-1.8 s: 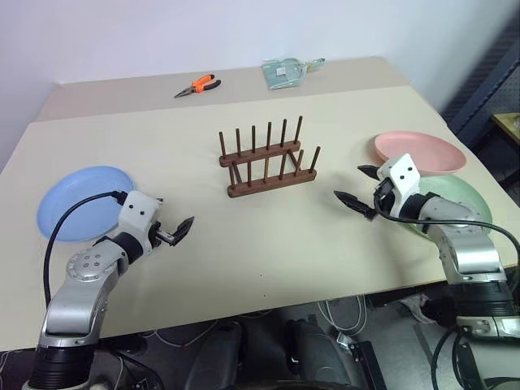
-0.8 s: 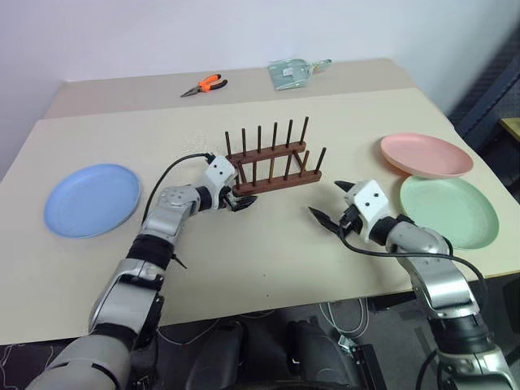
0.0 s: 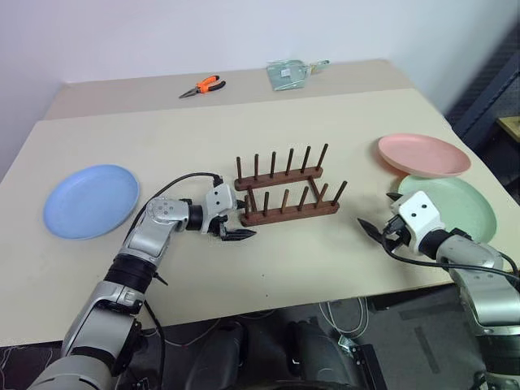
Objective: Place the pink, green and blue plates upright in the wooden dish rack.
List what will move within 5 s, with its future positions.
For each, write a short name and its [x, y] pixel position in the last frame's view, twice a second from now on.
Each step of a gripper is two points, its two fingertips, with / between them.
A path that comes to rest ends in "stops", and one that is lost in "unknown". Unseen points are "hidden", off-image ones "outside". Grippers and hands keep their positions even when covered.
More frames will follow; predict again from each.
wooden dish rack: [288, 189] [291, 190] [289, 175] [285, 167] stops
pink plate: [424, 155] [429, 158] [428, 160] [425, 158] [423, 157] [426, 130] [362, 109] [329, 122] [331, 137] stops
green plate: [448, 211] [452, 214] [450, 215] [448, 213] [446, 212] [447, 211] [447, 212] [448, 212] [451, 212] [456, 212] [452, 178]
left gripper: [257, 233]/[248, 204] [260, 242]/[255, 229] [262, 217]/[257, 212] [254, 209]/[250, 205] [271, 215]/[266, 209] [269, 219]/[264, 214] [264, 217]/[259, 213] [261, 218]/[256, 213] [260, 220]/[255, 215] [266, 221]/[261, 216] [265, 223]/[261, 218]
right gripper: [357, 218]/[386, 194] [333, 220]/[344, 211] [320, 205]/[324, 202] [331, 205]/[342, 188] [405, 176]/[409, 166] [413, 163]/[413, 157] [354, 139]/[364, 133] [324, 131]/[340, 123] [358, 152]/[382, 136] [394, 197]/[415, 186] [404, 185]/[416, 180]

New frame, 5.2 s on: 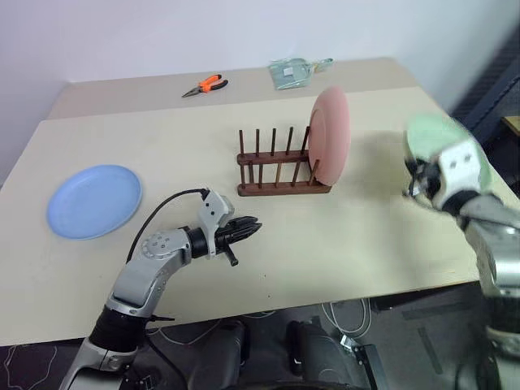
wooden dish rack: [284, 166] [281, 166] [281, 166] [278, 166] [274, 166] [280, 166] [281, 166] [274, 166] stops
pink plate: [329, 136] [325, 136] [325, 136] [321, 136] [317, 136] [324, 137] [325, 137] [315, 136] stops
green plate: [448, 156] [327, 50] [286, 111] [281, 132] [277, 133] [284, 133] [286, 133] [275, 132] [279, 132] [282, 133] [277, 132]
blue plate: [94, 202] [89, 204] [89, 204] [84, 206] [81, 209] [90, 204] [116, 180] [187, 84] [199, 102] [214, 28] [227, 90]
left gripper: [262, 224]/[258, 219] [249, 215]/[245, 210] [248, 217]/[243, 212] [249, 218]/[240, 209] [174, 174]/[135, 166] [53, 213]/[48, 222] [82, 203]/[83, 209] [132, 86]/[134, 94] [155, 80]/[158, 88] [83, 122]/[39, 124] [185, 193]/[156, 184]
right gripper: [405, 162]/[414, 158] [335, 19]/[349, 18] [283, 84]/[292, 85] [269, 84]/[300, 91] [258, 141]/[280, 85] [225, 201]/[232, 150] [223, 197]/[229, 147] [219, 167]/[220, 119] [221, 148]/[218, 141] [214, 79]/[231, 73] [219, 115]/[239, 114]

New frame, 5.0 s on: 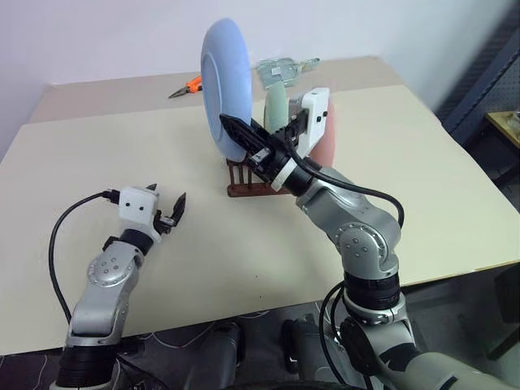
green plate: [277, 132] [277, 132] [277, 132] [292, 138] [297, 139] [303, 139] [301, 138] [301, 138] [297, 139] [289, 138] [287, 137]
blue plate: [227, 90] [246, 107] [247, 136] [236, 140] [241, 139] [246, 139] stops
left gripper: [185, 193]/[156, 184] [197, 198]/[169, 187] [215, 207]/[191, 193] [218, 210]/[193, 196] [234, 219]/[212, 202] [249, 227]/[230, 209] [247, 231]/[227, 212] [248, 231]/[228, 212] [248, 231]/[228, 212] [232, 229]/[212, 212] [204, 227]/[184, 212]
right gripper: [219, 115]/[239, 114] [236, 122]/[253, 121] [229, 124]/[255, 123] [215, 117]/[252, 88] [261, 147]/[281, 130] [307, 176]/[310, 173] [310, 180]/[314, 177] [313, 174]/[316, 171] [305, 169]/[308, 165] [324, 173]/[327, 169] [364, 186]/[366, 181]

